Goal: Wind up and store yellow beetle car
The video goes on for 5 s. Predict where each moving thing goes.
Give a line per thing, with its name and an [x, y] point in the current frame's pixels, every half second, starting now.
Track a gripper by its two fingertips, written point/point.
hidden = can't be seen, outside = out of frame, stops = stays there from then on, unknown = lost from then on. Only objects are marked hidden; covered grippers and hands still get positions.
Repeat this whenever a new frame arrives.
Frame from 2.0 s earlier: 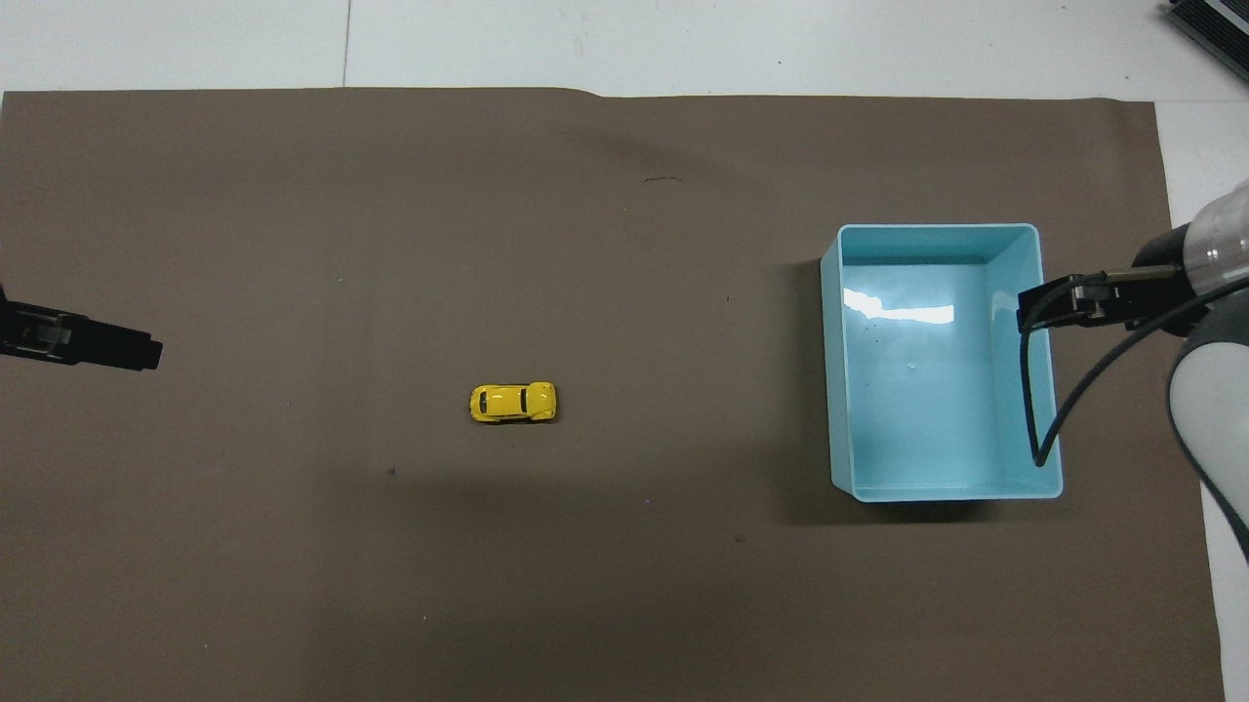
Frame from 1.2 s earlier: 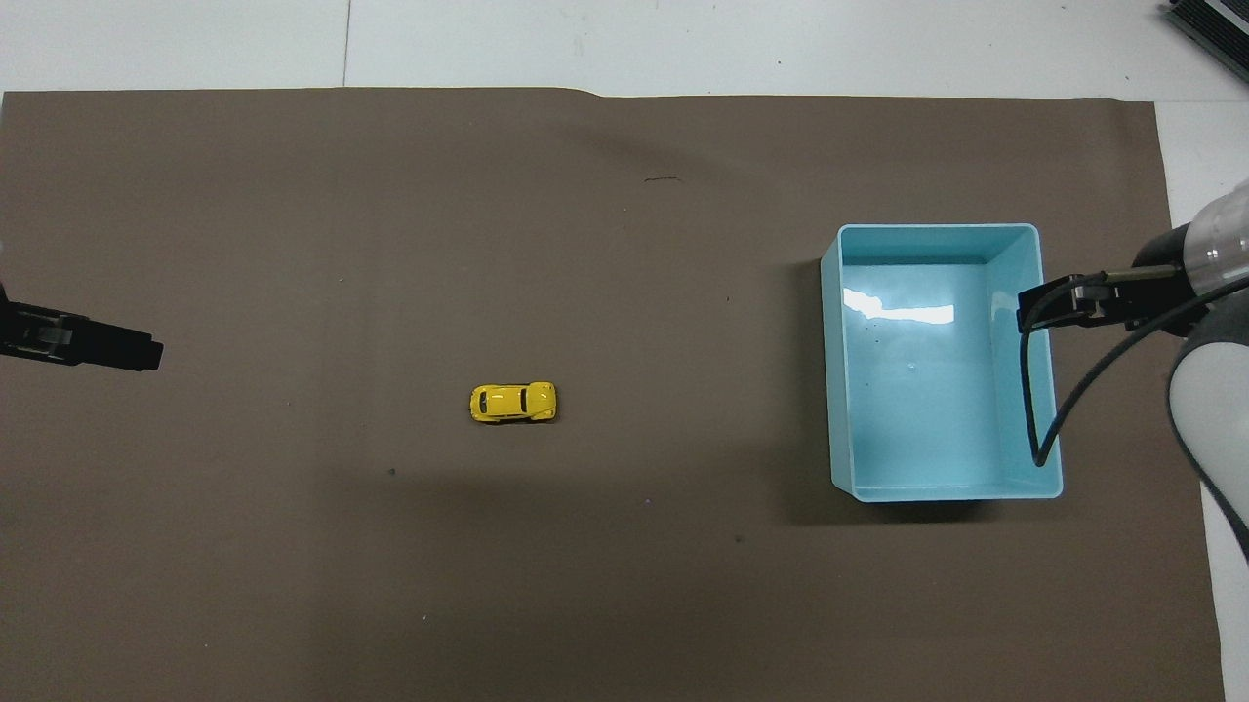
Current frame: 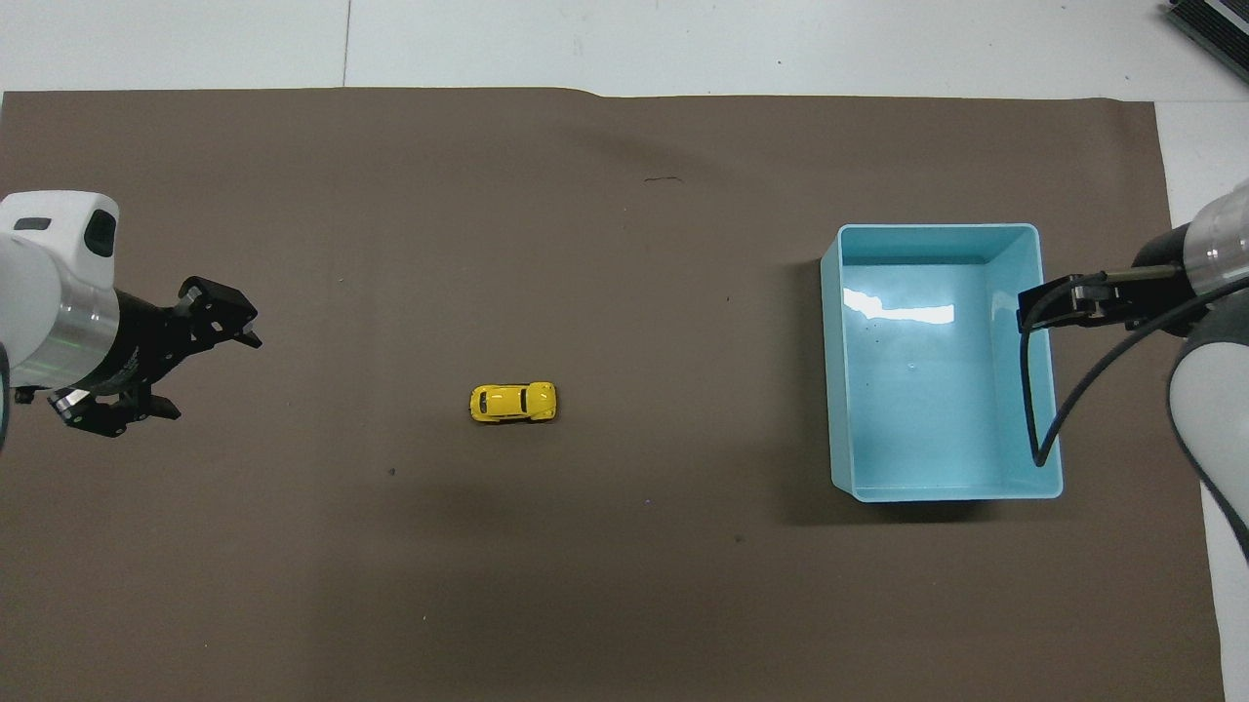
yellow beetle toy car: [513, 402] [513, 402] [513, 402] [513, 402] [513, 402] [513, 401] [500, 399] [453, 397] [413, 392] [415, 392] [459, 385]
robot's left gripper: [248, 335]/[176, 404] [305, 278]/[295, 363] [418, 304]/[435, 379] [476, 342]/[497, 409] [497, 357]/[516, 423] [505, 376]/[515, 419] [492, 382]/[499, 415] [434, 378]/[441, 411] [398, 374]/[405, 406] [387, 365]/[399, 413] [382, 339]/[398, 409]

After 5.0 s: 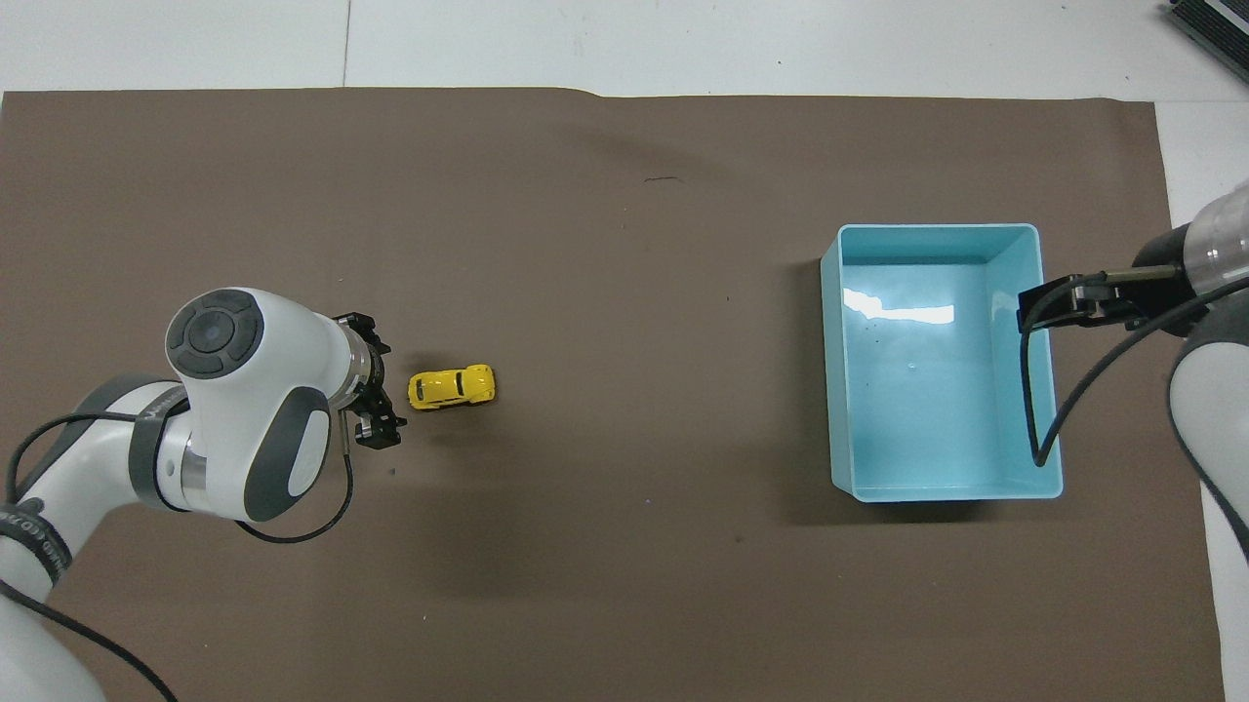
yellow beetle toy car: [451, 386] [612, 362] [765, 335] stops
robot's left gripper: [382, 340]/[398, 410] [381, 320]/[398, 393] [377, 291]/[396, 367] [363, 262]/[379, 344] [361, 235]/[356, 324] [364, 250]/[316, 327] [275, 282]/[188, 312] [165, 323]/[69, 303] [80, 357]/outside [84, 363]/outside [103, 357]/outside
robot's right gripper: [1128, 318]/[1027, 321] [1128, 318]/[1027, 321] [1129, 318]/[1028, 321] [1117, 321]/[1016, 319] [1041, 349]/[948, 305] [941, 373]/[883, 295] [841, 364]/[819, 281] [790, 362]/[789, 286] [779, 364]/[776, 296] [774, 375]/[771, 310] [772, 359]/[769, 327]

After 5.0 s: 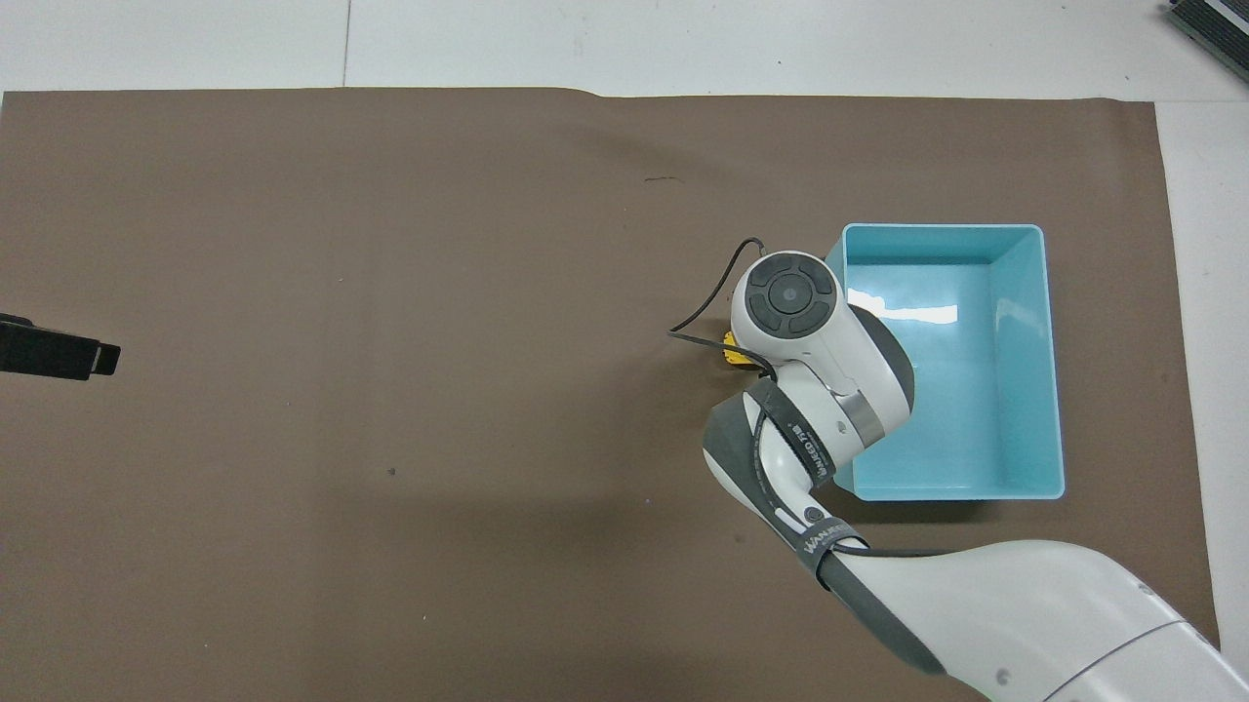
yellow beetle toy car: [763, 339] [750, 331] [773, 326] [807, 326] [845, 321] [926, 316] [944, 364] [946, 376] [935, 390] [931, 394] [923, 398]
robot's right gripper: [770, 359]/[768, 327] [758, 347]/[753, 312] [788, 347]/[772, 311] [852, 332]/[822, 306] [933, 320]/[895, 303] [968, 328]/[929, 322] [967, 366]/[931, 365] [963, 385]/[929, 384] [948, 395]/[915, 395] [975, 369]/[904, 371] [1034, 327]/[954, 329]

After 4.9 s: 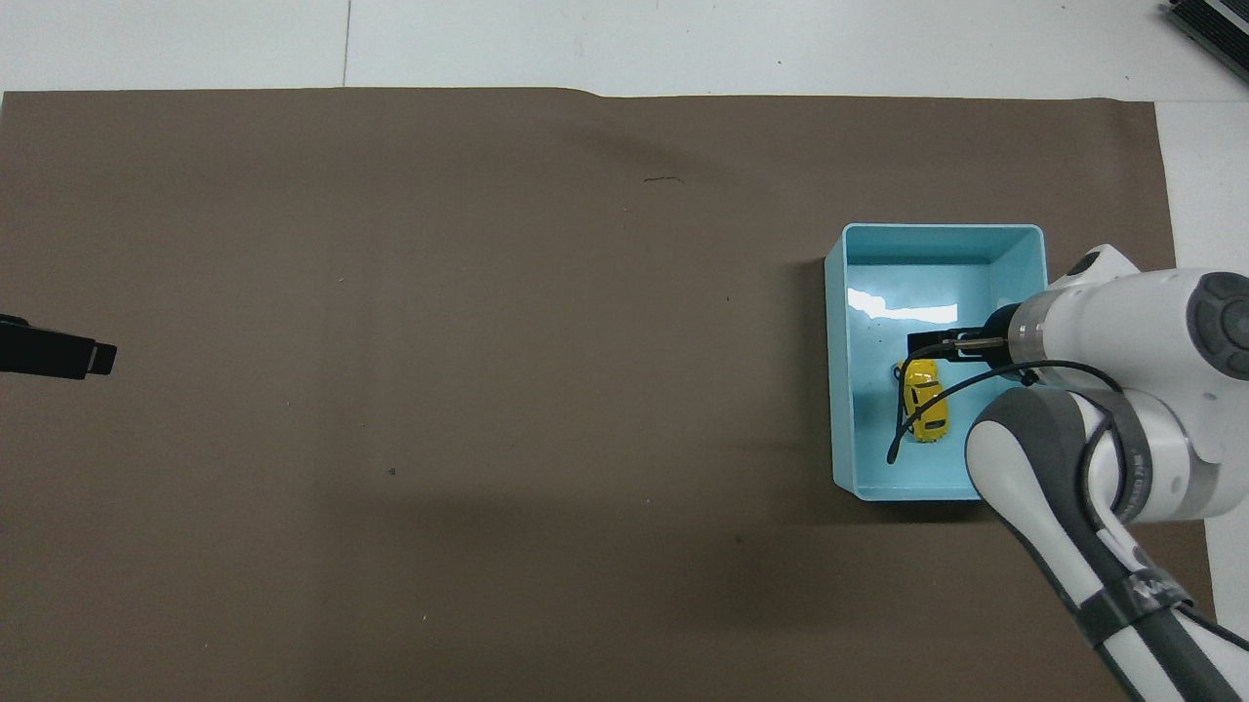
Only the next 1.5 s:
robot's right gripper: [1017, 334]/[939, 335] [1086, 318]/[995, 314] [1163, 327]/[1055, 318] [1163, 327]/[1055, 316]

